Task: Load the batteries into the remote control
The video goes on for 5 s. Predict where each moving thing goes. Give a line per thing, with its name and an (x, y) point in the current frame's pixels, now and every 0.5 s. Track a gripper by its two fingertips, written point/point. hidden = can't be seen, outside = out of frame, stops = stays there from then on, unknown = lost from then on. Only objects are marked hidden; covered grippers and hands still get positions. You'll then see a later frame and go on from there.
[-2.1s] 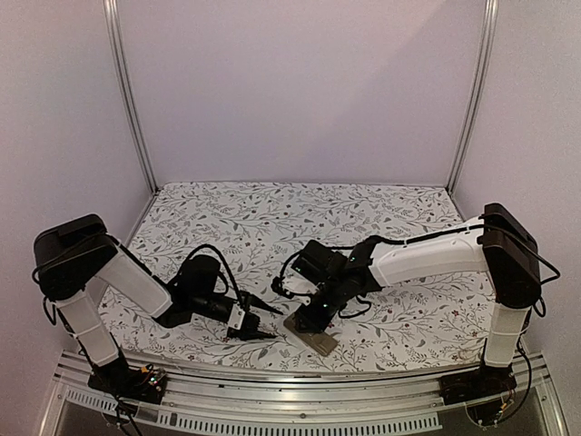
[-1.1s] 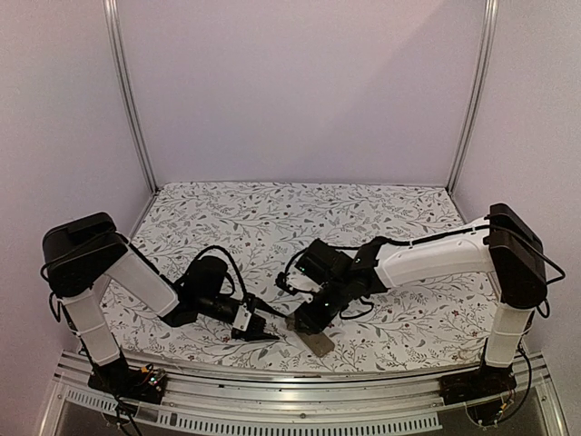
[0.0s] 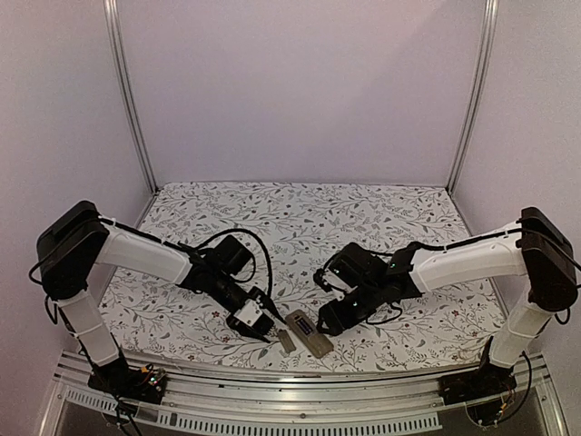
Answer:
grey remote control: (310, 333) (310, 333) (310, 332) (310, 332) (311, 332) (311, 332) (309, 332) (304, 333) (288, 335) stops
small grey battery cover: (286, 341) (286, 341) (286, 341) (287, 340) (287, 340) (287, 342) (272, 332) (255, 327) (253, 321) (253, 322) (269, 327)
robot's left gripper: (284, 323)/(269, 341) (291, 337)/(277, 351) (293, 331)/(282, 343) (291, 331)/(281, 340) (287, 332)/(277, 341) (288, 335)/(282, 341) (267, 331)/(262, 337) (251, 322)/(246, 329) (247, 315)/(243, 323) (247, 316)/(243, 324) (268, 318)/(265, 325)
robot's right gripper: (318, 330)/(336, 321) (320, 338)/(339, 328) (324, 334)/(342, 323) (324, 332)/(342, 322) (324, 331)/(343, 321) (325, 329)/(343, 318) (311, 343)/(331, 332) (306, 346)/(322, 336) (301, 348)/(308, 337) (305, 332)/(316, 313) (331, 273)/(351, 267)

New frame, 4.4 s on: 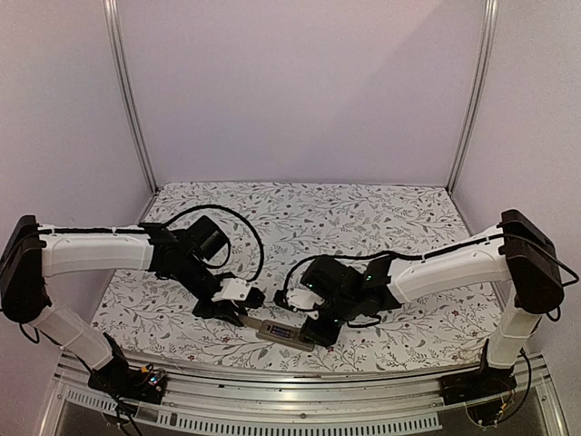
small grey battery cover: (251, 322) (267, 326) (278, 327) (261, 304) (249, 289) (246, 282) (247, 277) (244, 283) (253, 300) (263, 316) (272, 324)
robot's left gripper: (245, 317)/(241, 324) (266, 317)/(263, 325) (270, 324)/(268, 332) (248, 300)/(248, 308) (239, 285)/(241, 292) (240, 281)/(241, 289) (241, 278)/(243, 286) (237, 283)/(240, 290) (238, 281)/(240, 289) (259, 317)/(258, 326) (270, 321)/(267, 329)
robot's right gripper: (302, 338)/(310, 321) (331, 273)/(351, 266) (333, 295)/(351, 290) (307, 310)/(307, 310) (283, 329)/(283, 329) (284, 332)/(284, 332) (278, 321)/(278, 321) (284, 336)/(284, 336) (278, 327)/(278, 327) (319, 335)/(340, 319) (316, 364)/(333, 332)

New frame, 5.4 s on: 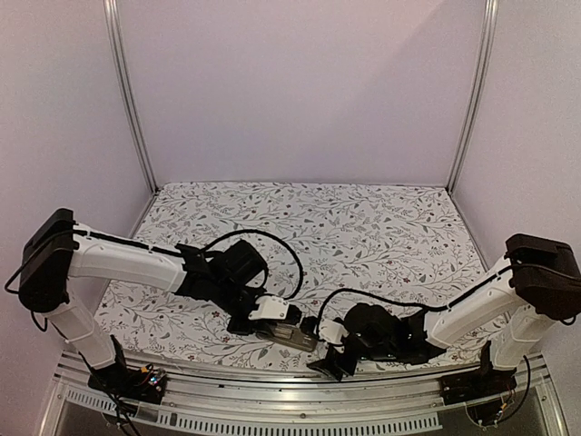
small grey battery cover: (281, 331) (278, 331) (276, 331) (272, 331) (269, 331) (267, 328) (266, 325) (270, 326) (271, 328) stops
robot's left gripper: (274, 327)/(272, 335) (272, 325)/(270, 333) (270, 327)/(268, 334) (268, 327)/(267, 335) (260, 327)/(259, 334) (256, 319)/(256, 327) (257, 324)/(256, 332) (261, 322)/(261, 330) (263, 325)/(262, 333) stops
robot's right gripper: (309, 365)/(320, 336) (309, 354)/(316, 334) (311, 351)/(316, 334) (310, 351)/(317, 323) (304, 347)/(307, 323) (304, 349)/(306, 328) stops

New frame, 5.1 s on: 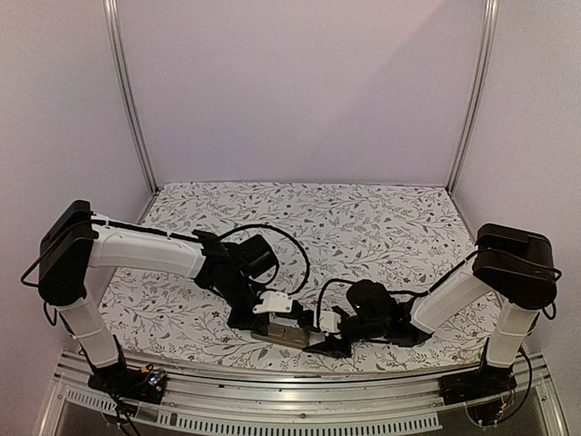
small grey battery cover: (273, 330) (273, 330) (273, 330) (274, 329) (274, 329) (269, 336) (263, 345) stops
robot's left gripper: (267, 327)/(265, 334) (267, 327)/(266, 334) (268, 327)/(267, 334) (272, 324)/(268, 338) (274, 323)/(269, 343) (275, 323)/(269, 348) (280, 318)/(272, 347) (264, 289)/(266, 317) (214, 273)/(233, 284) (182, 267)/(202, 269) (148, 249)/(169, 245)
robot's right gripper: (304, 350)/(305, 330) (304, 349)/(305, 330) (303, 349)/(304, 329) (303, 348)/(304, 328) (301, 348)/(302, 327) (300, 353)/(301, 325) (299, 352)/(301, 321) (297, 317)/(312, 277) (271, 250)/(299, 226) (257, 299)/(290, 280) (258, 304)/(290, 281)

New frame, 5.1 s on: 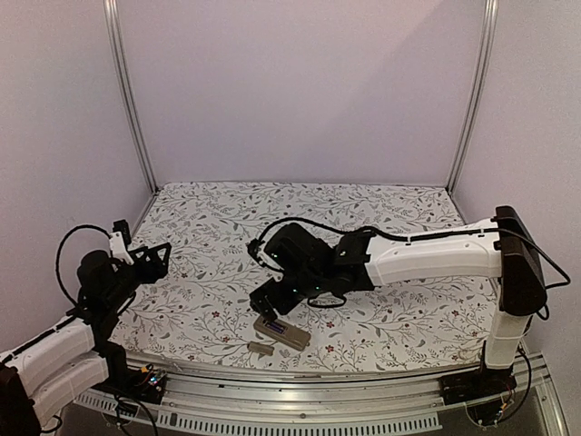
grey remote control: (282, 332) (282, 332) (280, 331) (275, 328) (270, 327) stops
robot's left gripper: (148, 249)/(169, 245) (152, 251)/(174, 248) (153, 254)/(175, 250) (154, 256)/(176, 252) (156, 258)/(178, 254) stops
robot's right gripper: (254, 306)/(284, 282) (264, 331)/(284, 313) (266, 334)/(274, 319) (261, 331)/(265, 315) (246, 327)/(253, 307) (237, 337)/(248, 321) (248, 351)/(257, 337) (250, 353)/(256, 343) (249, 355)/(253, 347) (244, 353)/(247, 346) (235, 313)/(238, 306)

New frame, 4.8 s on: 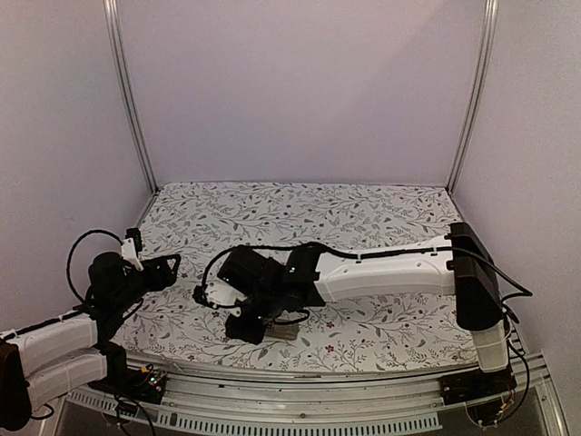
robot's right gripper: (231, 332)/(234, 325) (236, 312)/(238, 305) (245, 319)/(246, 313) (250, 320)/(252, 313) (250, 320)/(252, 314) (252, 321)/(255, 314) stops

